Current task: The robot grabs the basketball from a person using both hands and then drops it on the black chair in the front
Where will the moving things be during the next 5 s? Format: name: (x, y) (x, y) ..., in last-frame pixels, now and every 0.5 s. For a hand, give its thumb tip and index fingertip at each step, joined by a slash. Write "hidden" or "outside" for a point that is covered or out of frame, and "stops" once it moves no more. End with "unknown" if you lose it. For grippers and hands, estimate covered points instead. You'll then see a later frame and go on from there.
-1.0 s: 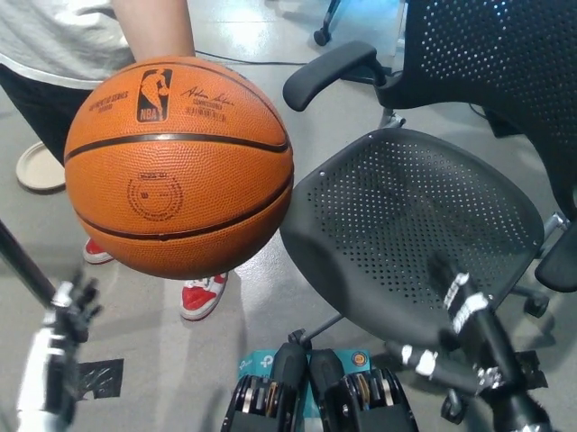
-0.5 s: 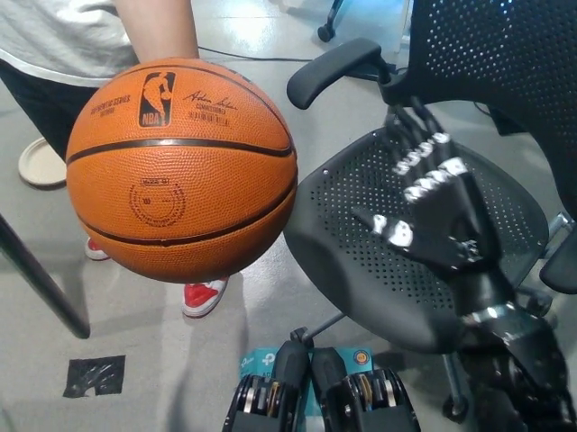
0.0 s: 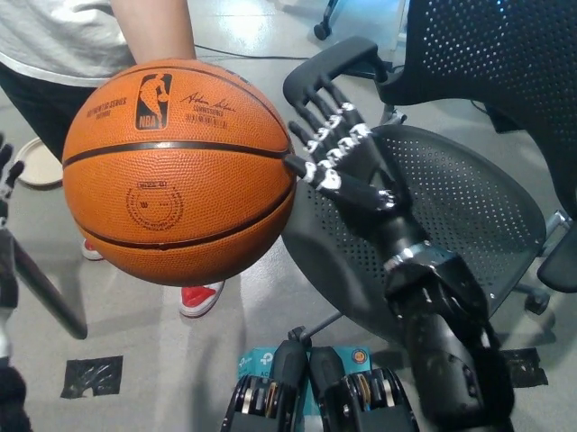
orange basketball: (179, 172) (178, 174) (196, 169) (200, 169) (207, 167) (213, 158) (252, 125) (303, 38) (378, 34) (421, 82) (401, 168)
left robot hand: (0, 175)/(0, 131) (0, 162)/(7, 112) (43, 156)/(57, 110) (79, 147)/(78, 99) (112, 137)/(96, 94) (142, 118)/(115, 77) (188, 69)/(151, 36) (227, 0)/(167, 0) (332, 0)/(270, 0) (399, 0)/(353, 0) (373, 94)/(339, 111)
right robot hand: (285, 159)/(323, 79) (282, 161)/(313, 85) (291, 146)/(313, 83) (285, 142)/(301, 96) (281, 144)/(308, 97) (288, 141)/(317, 98) (334, 112)/(363, 77) (404, 17)/(440, 0) (487, 0)/(523, 0) (510, 34)/(537, 35) (461, 114)/(503, 113)
human hand: outside outside outside outside outside outside outside (216, 173)/(171, 223) (96, 129)/(114, 145) (86, 101)/(105, 121) (100, 97)/(120, 117)

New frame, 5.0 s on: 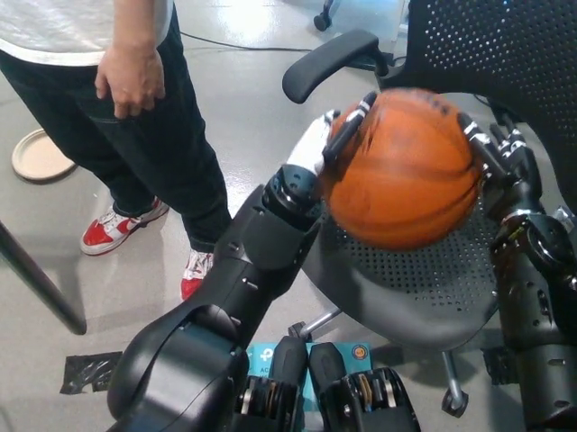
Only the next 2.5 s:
orange basketball: (401, 168) (418, 186) (452, 171) (456, 154) (449, 152) (448, 161)
left robot hand: (373, 94)/(339, 111) (454, 78)/(418, 89) (445, 28)/(418, 32) (363, 21)/(345, 14) (263, 134)/(267, 99) (168, 256)/(184, 193)
right robot hand: (461, 114)/(503, 113) (451, 105)/(480, 76) (506, 40)/(534, 24) (542, 48)/(575, 29) (489, 192)/(549, 126) (433, 301)/(507, 207)
human hand: (100, 97)/(120, 117) (94, 98)/(113, 119) (93, 95)/(112, 116) (89, 85)/(106, 108) outside outside

